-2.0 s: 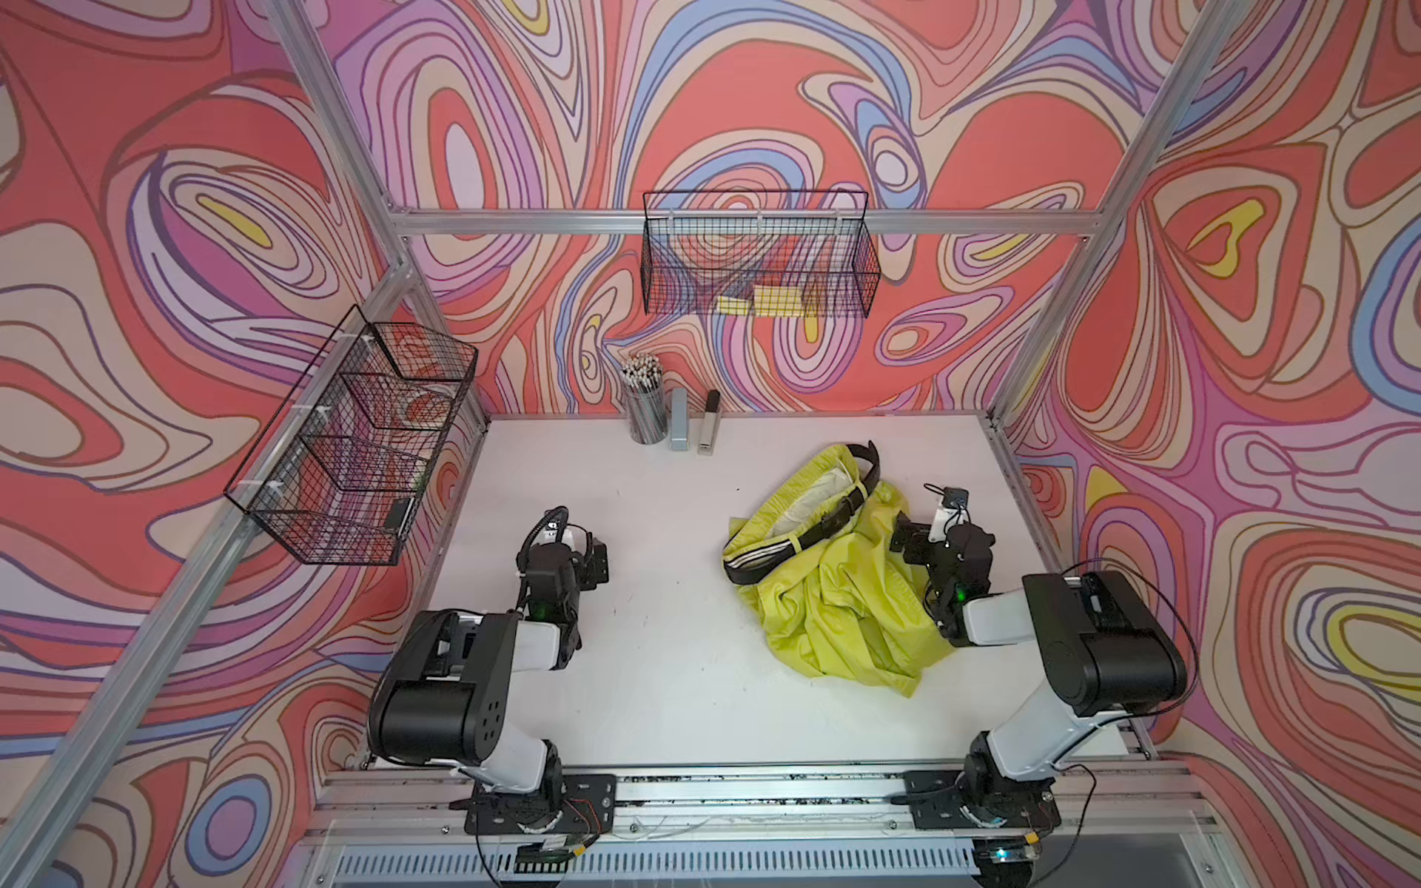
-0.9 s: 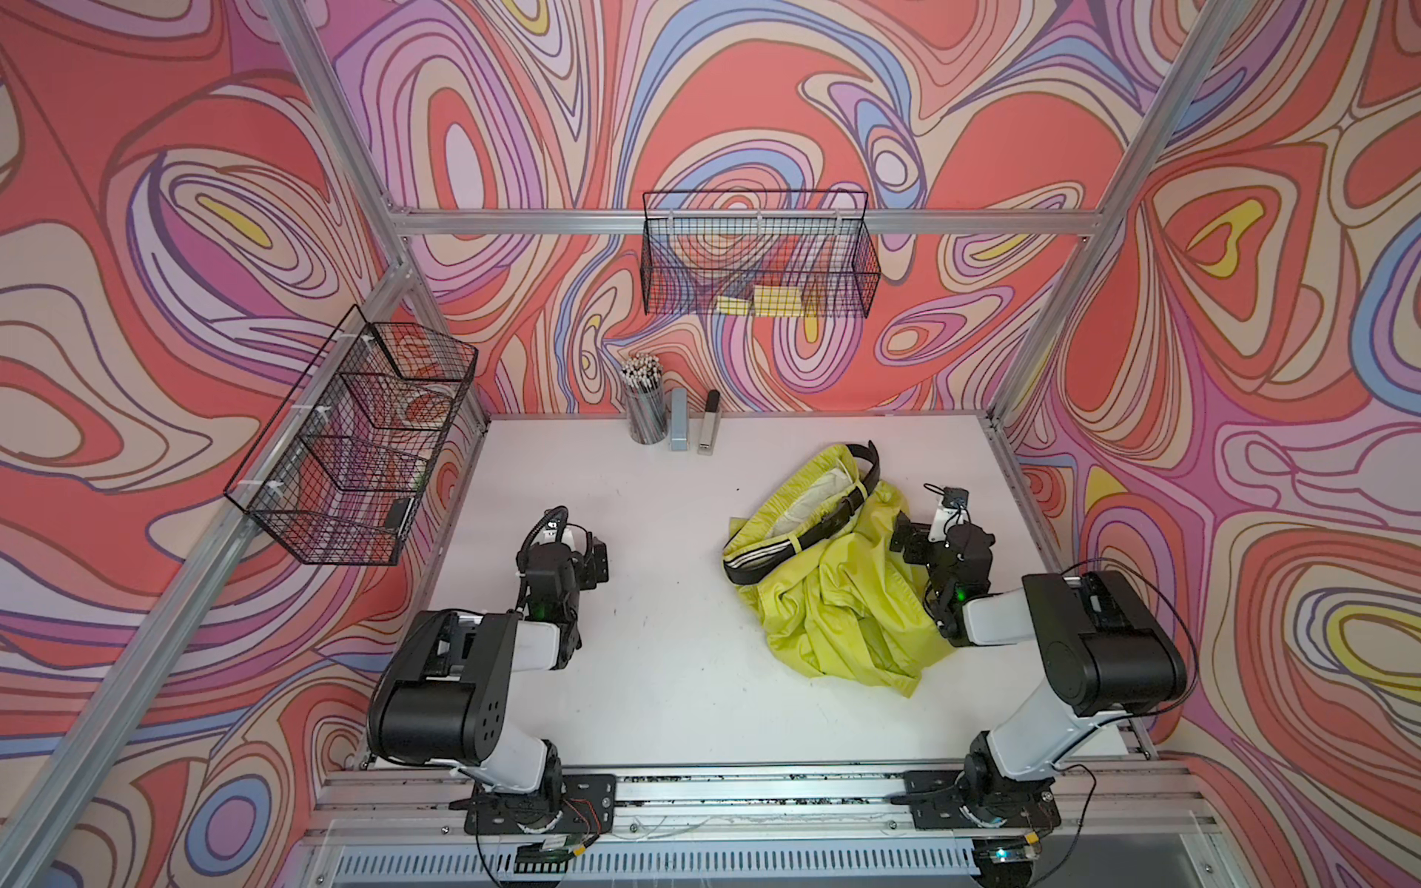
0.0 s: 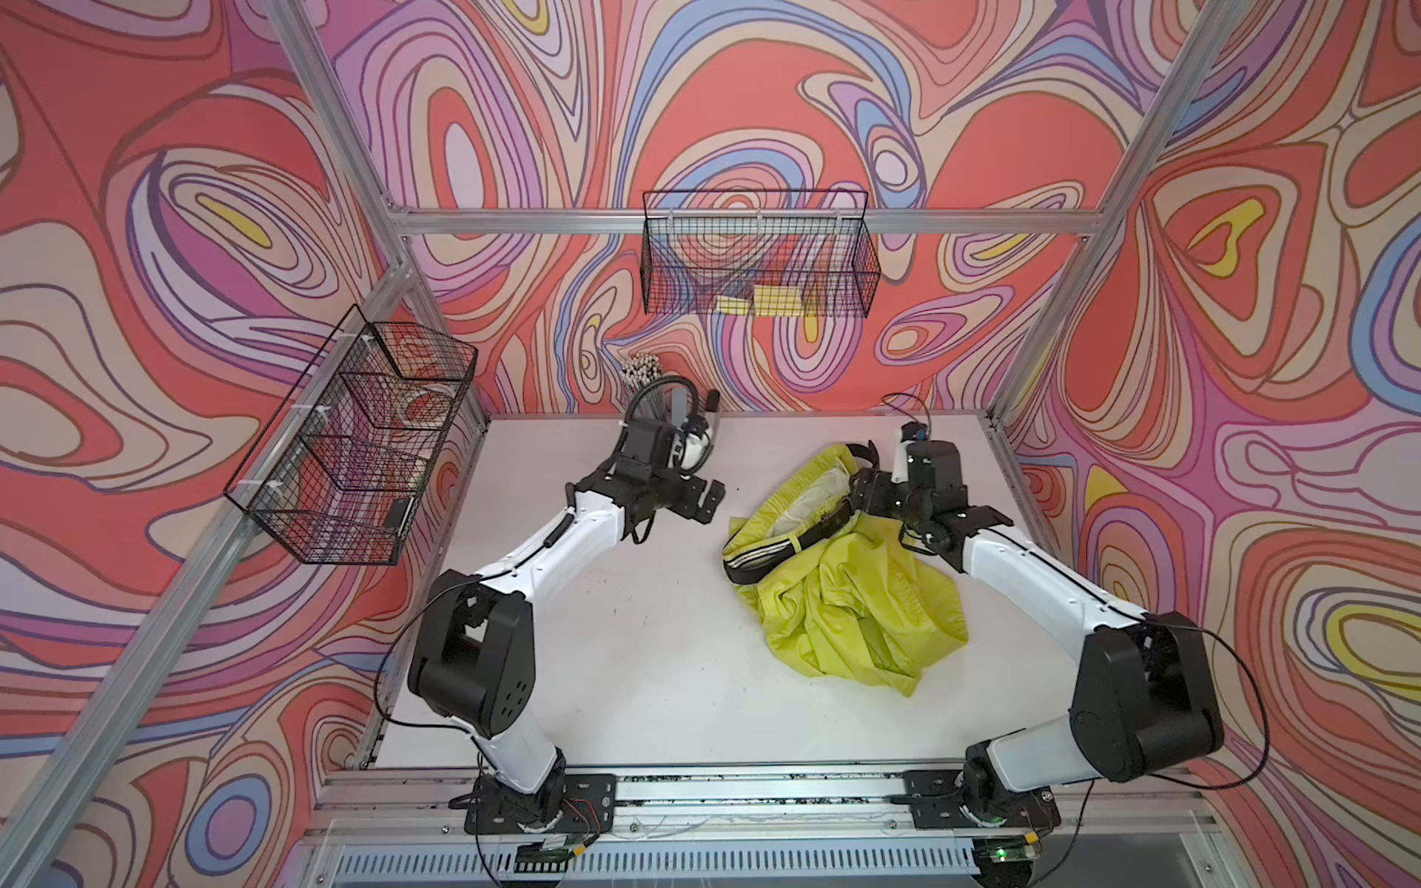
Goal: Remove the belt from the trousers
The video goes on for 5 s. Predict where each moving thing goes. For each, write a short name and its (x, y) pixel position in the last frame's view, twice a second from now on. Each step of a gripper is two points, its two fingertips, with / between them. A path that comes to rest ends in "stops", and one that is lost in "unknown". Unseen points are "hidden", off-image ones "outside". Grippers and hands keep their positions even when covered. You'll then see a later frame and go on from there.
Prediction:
yellow-green trousers: (848, 582) (848, 582) (846, 582) (824, 588) (801, 593) (779, 599) (784, 586) (809, 544) (805, 559) (801, 567) (799, 574)
black belt: (808, 522) (808, 522) (806, 524) (776, 520) (745, 517) (715, 513) (712, 492) (743, 403) (742, 414) (727, 448) (719, 460)
robot's left gripper: (677, 472)/(723, 496) (775, 514)/(803, 547) (797, 548)/(802, 553) (758, 469)/(761, 471) (750, 493)/(752, 494) (751, 494)/(753, 495) (734, 495)/(738, 498) (669, 443)/(707, 457) (729, 432)/(767, 449) (698, 486)/(733, 488) (685, 492)/(720, 514)
robot's right gripper: (853, 480)/(891, 487) (859, 550)/(890, 562) (869, 520)/(901, 528) (846, 473)/(882, 454) (775, 472)/(795, 439) (746, 489)/(763, 458) (745, 463)/(751, 457) (801, 344)/(810, 342) (789, 374)/(798, 372) (792, 439)/(801, 438) (784, 466)/(793, 464)

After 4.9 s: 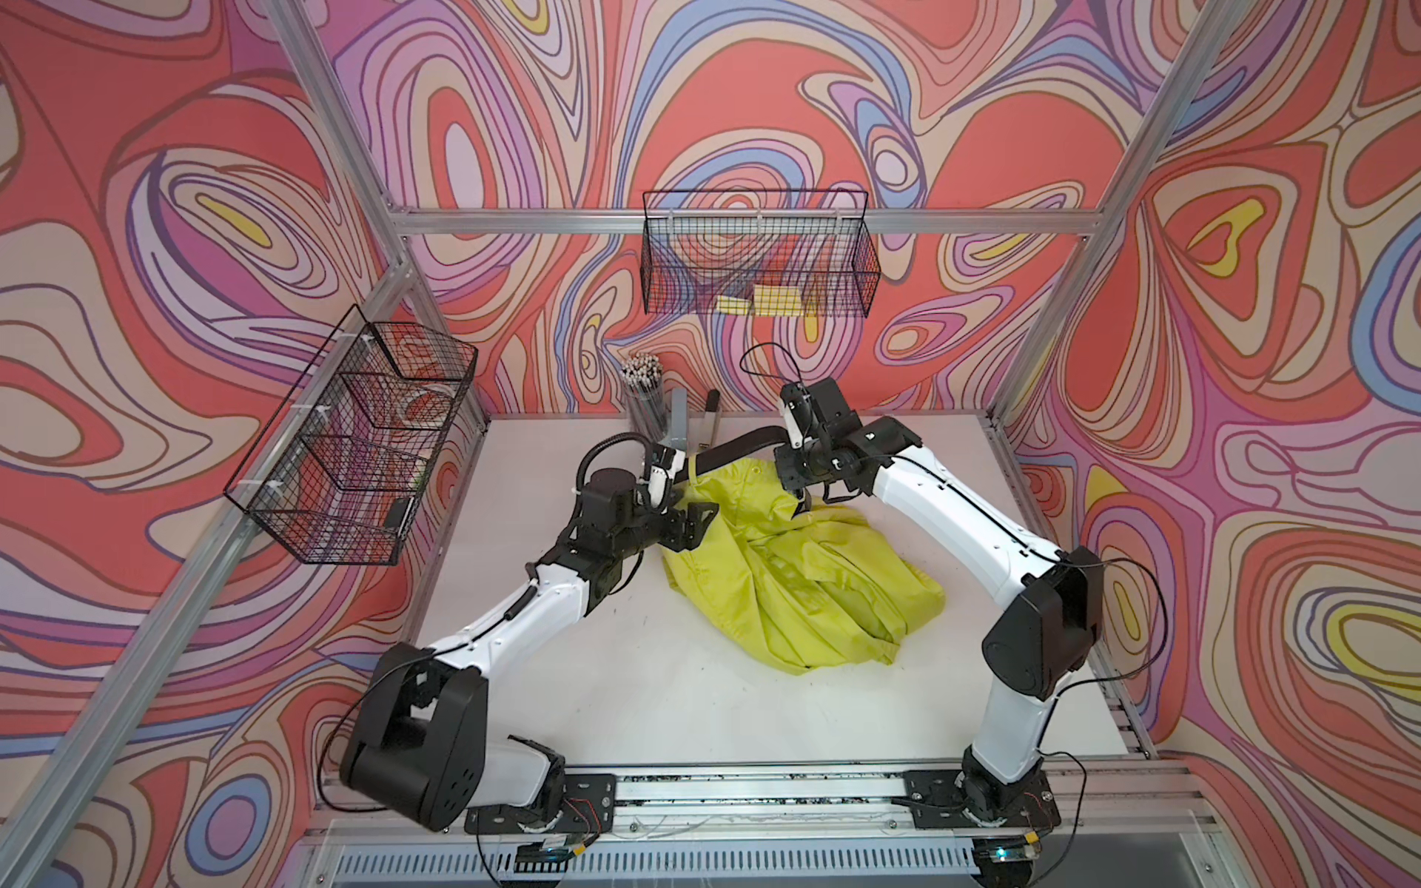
black belt: (719, 460) (714, 465) (709, 470) (701, 467) (697, 474) (695, 477) (694, 477) (693, 478) (691, 481) (690, 486) (690, 495)
robot's left gripper: (684, 495)/(718, 509) (725, 447)/(758, 494) (741, 462)/(748, 473) (733, 436)/(736, 439) (723, 441)/(728, 443) (724, 444)/(729, 446) (725, 445)/(729, 447) (724, 445)/(729, 447) (722, 445)/(726, 447) (726, 448)/(730, 450) (724, 449)/(735, 456)
robot's right gripper: (786, 466)/(794, 464) (776, 473)/(784, 471) (773, 488)/(781, 486) (786, 484)/(808, 478) (775, 431)/(794, 425) (745, 432)/(761, 423) (744, 435)/(759, 426) (750, 433)/(755, 431) (744, 437)/(754, 431) (745, 441)/(754, 436) (750, 447)/(756, 443)

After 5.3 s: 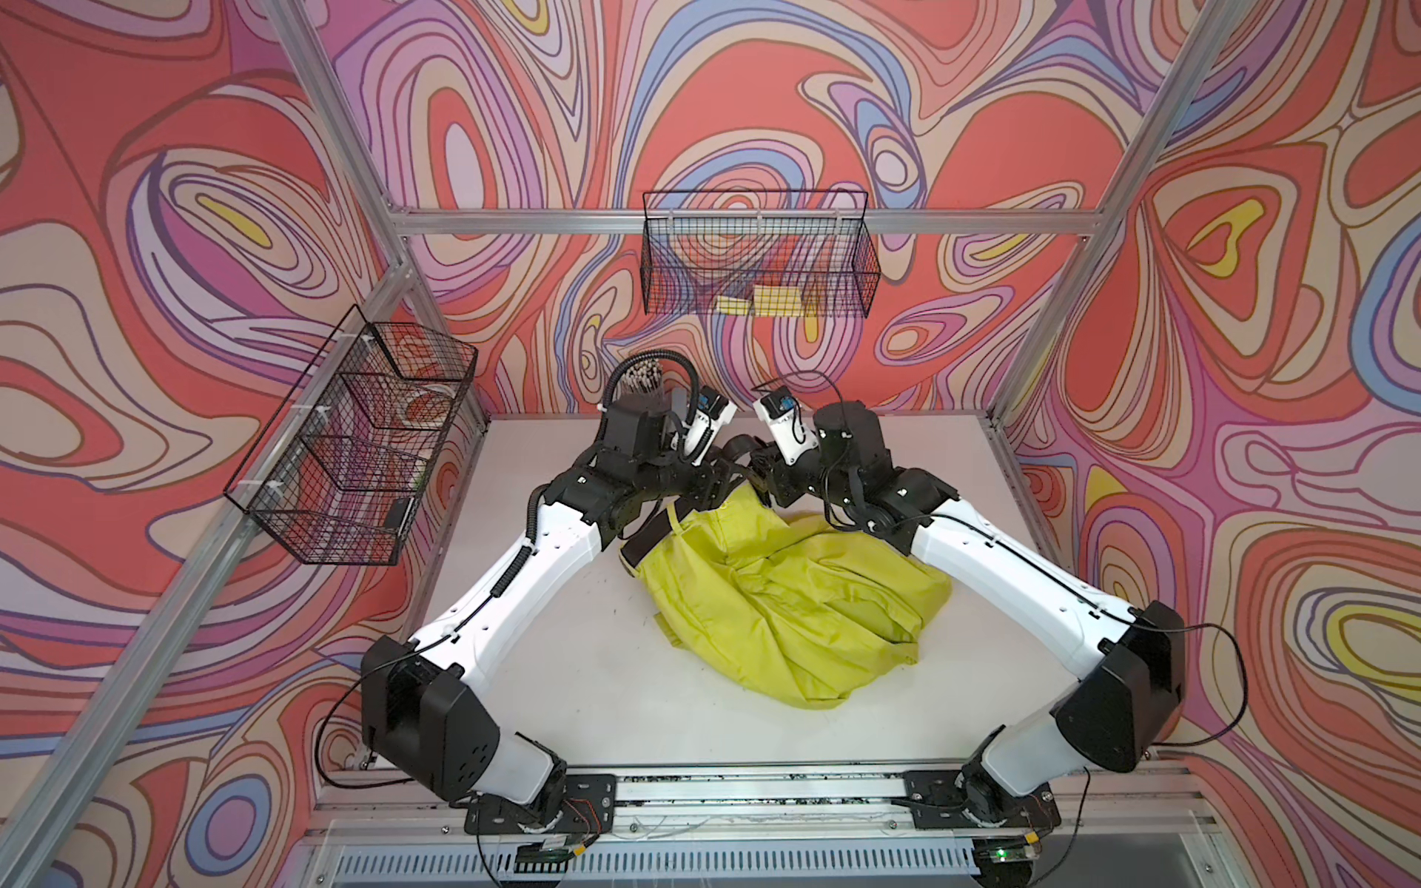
robot's left gripper: (722, 453)/(748, 473) (734, 454)/(736, 456) (726, 447)/(729, 449) stops
robot's right gripper: (754, 455)/(760, 451) (749, 466)/(758, 459) (758, 464)/(777, 454) (733, 449)/(752, 440) (738, 441)/(747, 437) (737, 443)/(745, 439) stops

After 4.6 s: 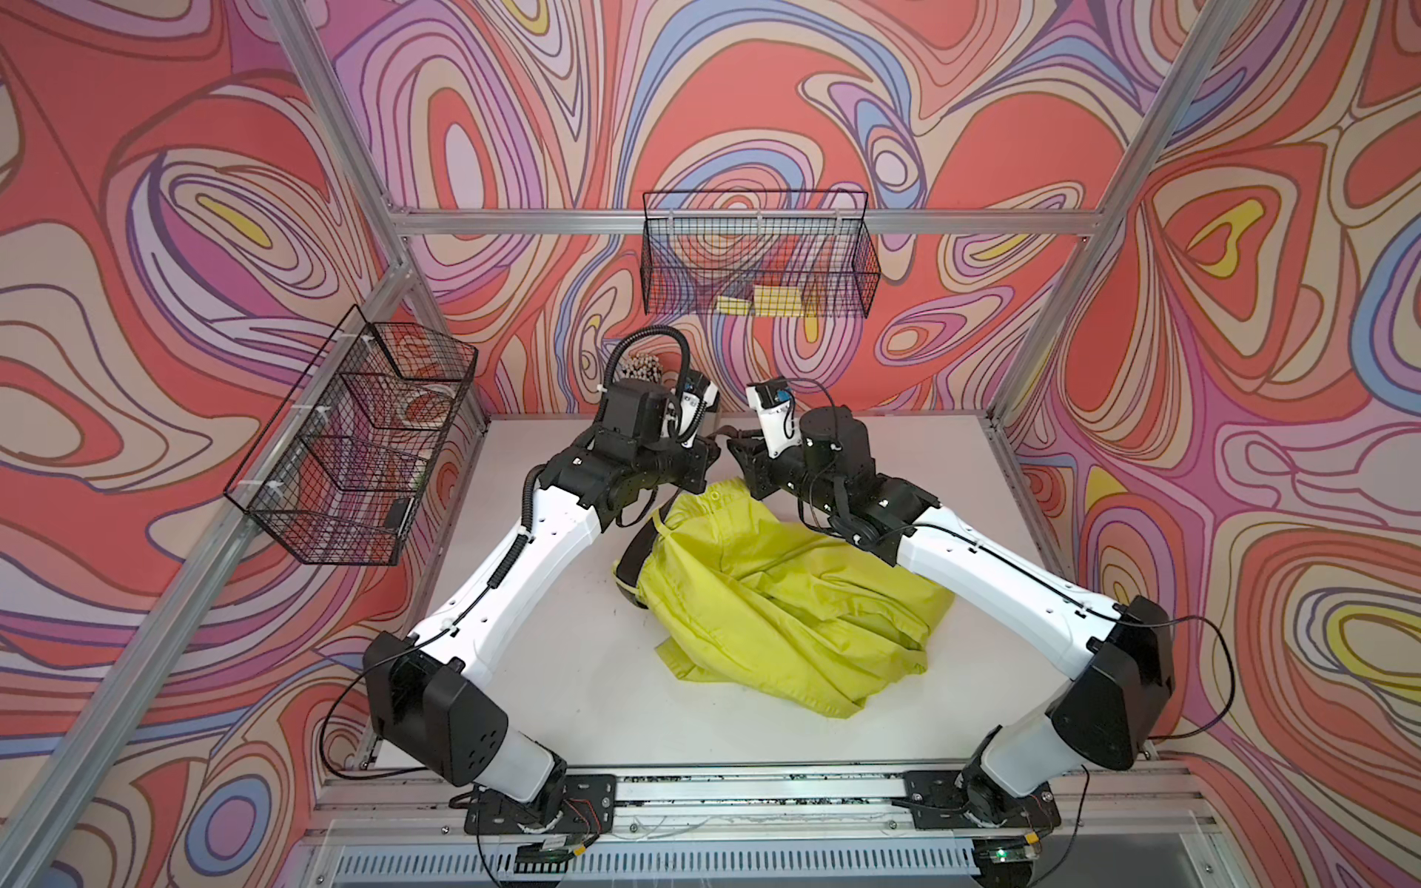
black belt: (673, 499) (671, 499) (668, 502) (663, 507) (658, 511) (652, 515) (648, 518) (647, 515) (646, 513) (648, 519) (684, 525)
robot's left gripper: (717, 451)/(720, 453) (715, 452)/(718, 454) (714, 455)/(717, 456) (710, 455)/(713, 456) (704, 452)/(708, 453) (697, 450)/(701, 451) (694, 449)/(697, 450) (690, 440)/(693, 441) (690, 435)/(693, 436) (693, 444)/(696, 444) (676, 437)/(710, 469)
robot's right gripper: (728, 443)/(741, 437) (727, 448)/(740, 441) (729, 446)/(736, 443) (725, 446)/(728, 445) (718, 446)/(721, 444) (715, 456)/(717, 455) (710, 457)/(714, 455) (707, 464)/(712, 462) (704, 465)/(713, 461) (711, 470)/(718, 467) (787, 481)/(794, 479)

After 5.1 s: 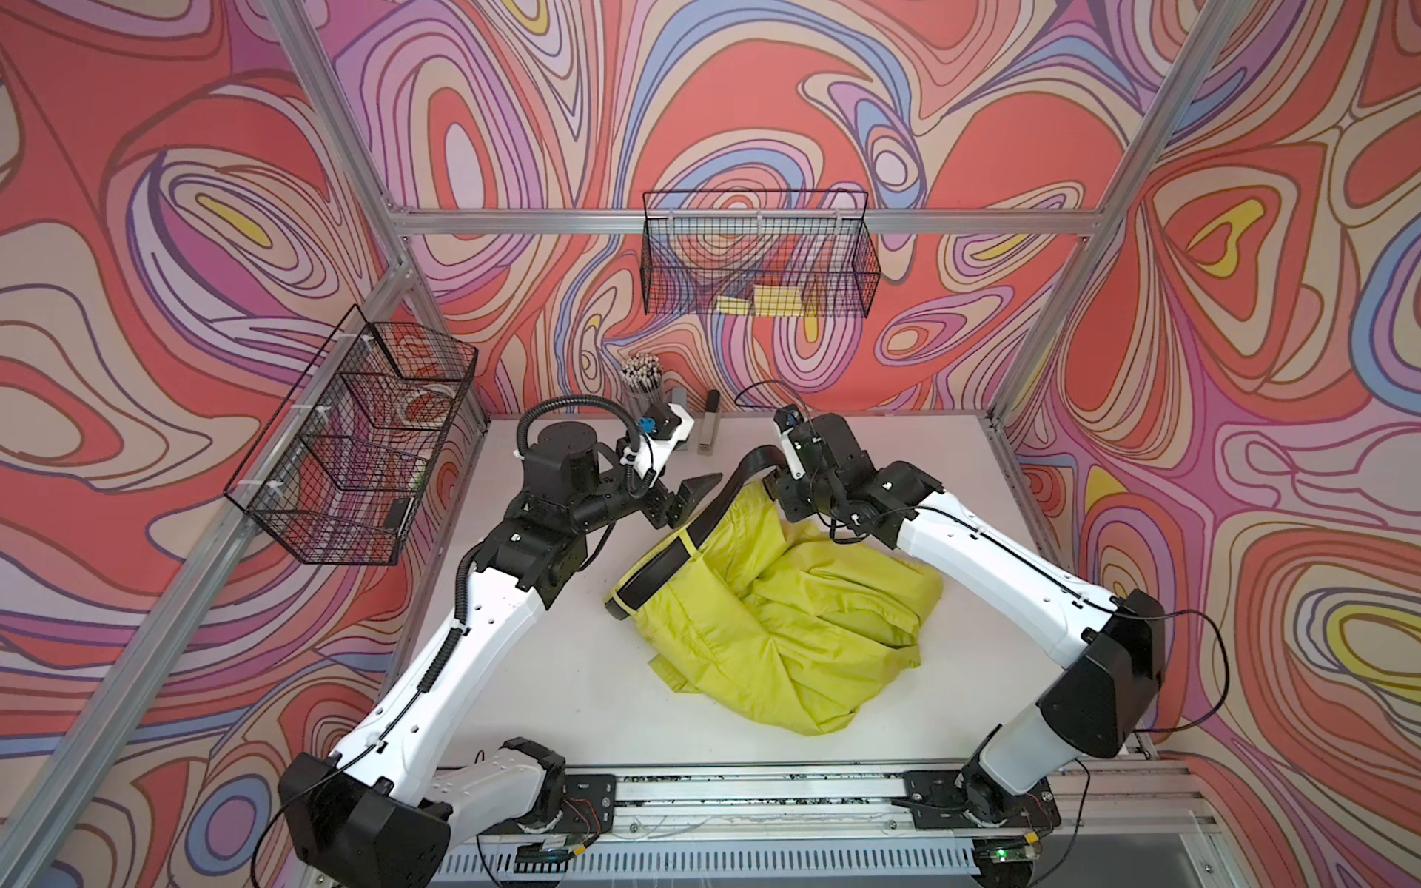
black belt: (693, 526) (690, 528) (688, 522) (686, 506) (676, 503) (671, 501) (668, 499) (666, 502) (660, 511) stops
robot's left gripper: (688, 439)/(721, 478) (748, 448)/(772, 496) (757, 448)/(758, 451) (747, 435)/(751, 438) (730, 431)/(733, 433) (710, 426)/(713, 428) (705, 425)/(709, 426) (704, 426)/(707, 427) stops
robot's right gripper: (788, 480)/(794, 477) (784, 481)/(790, 478) (776, 490)/(782, 487) (791, 467)/(815, 459) (755, 457)/(778, 449) (749, 465)/(766, 458) (734, 464)/(751, 455) (733, 454)/(737, 451) (728, 456)/(729, 455) (720, 460)/(723, 458) (716, 458)/(720, 456)

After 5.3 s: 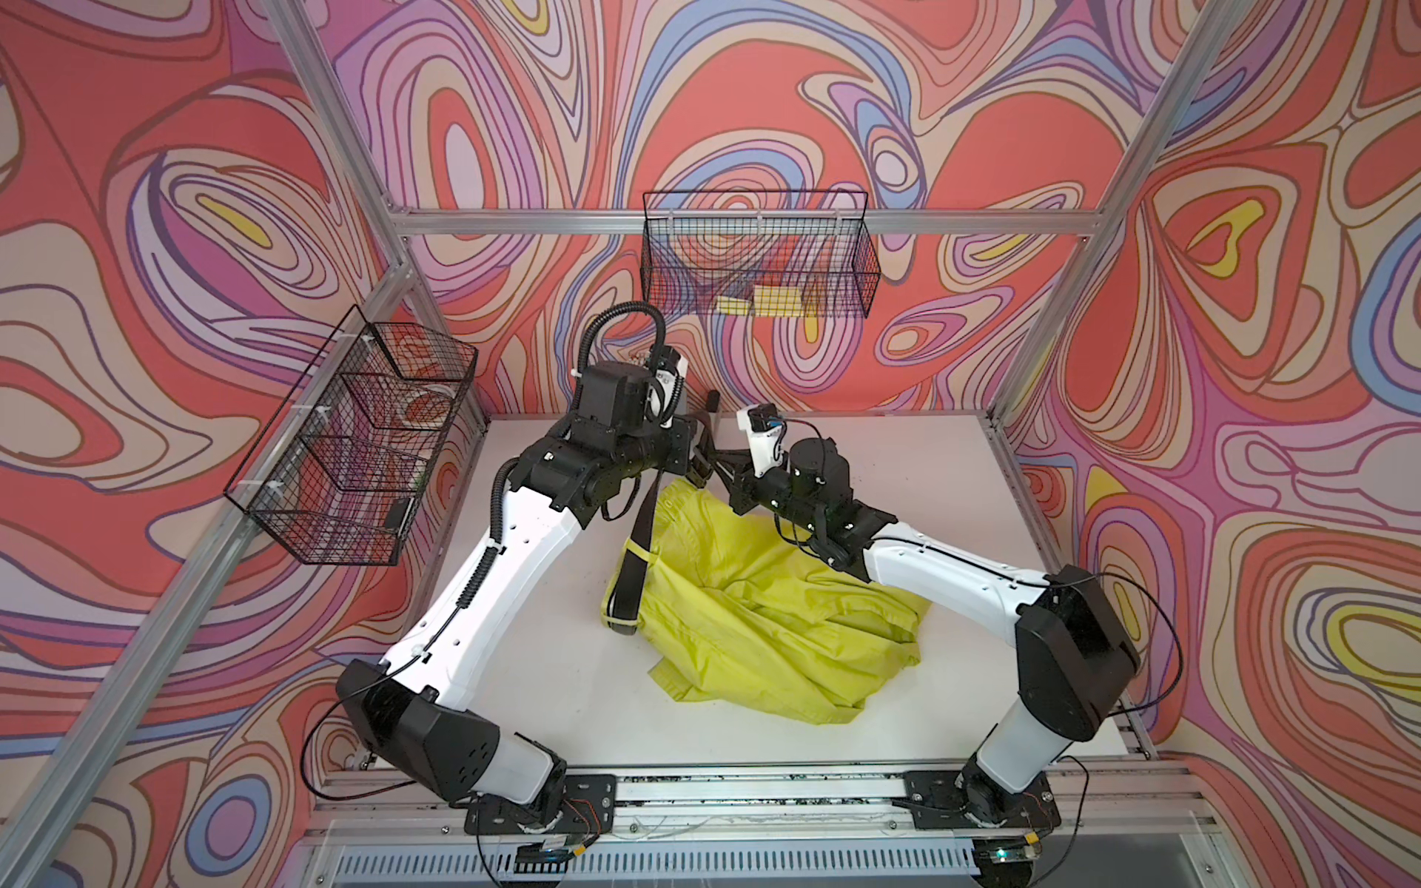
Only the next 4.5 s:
yellow-green trousers: (773, 610) (773, 610) (773, 608) (773, 606) (759, 599) (759, 598) (776, 589) (800, 579) (803, 586) (805, 593)
black belt: (655, 513) (654, 512) (653, 511) (653, 508) (664, 464) (664, 461) (668, 445) (674, 429) (678, 444) (683, 459)
robot's left gripper: (691, 427)/(695, 428) (692, 425)/(696, 426) (689, 423)/(692, 424) (690, 423)/(693, 424) (704, 382)/(706, 383) (708, 381)/(710, 381) (701, 395)/(703, 395) (668, 444)/(696, 459) (664, 423)/(695, 449) (688, 443)/(691, 446)
robot's right gripper: (711, 459)/(716, 456) (706, 463)/(712, 461) (702, 462)/(707, 460) (706, 467)/(714, 463) (735, 508)/(754, 498) (732, 469)/(755, 457) (729, 455)/(735, 452) (741, 389)/(751, 382) (730, 451)/(738, 445) (738, 454)/(746, 450)

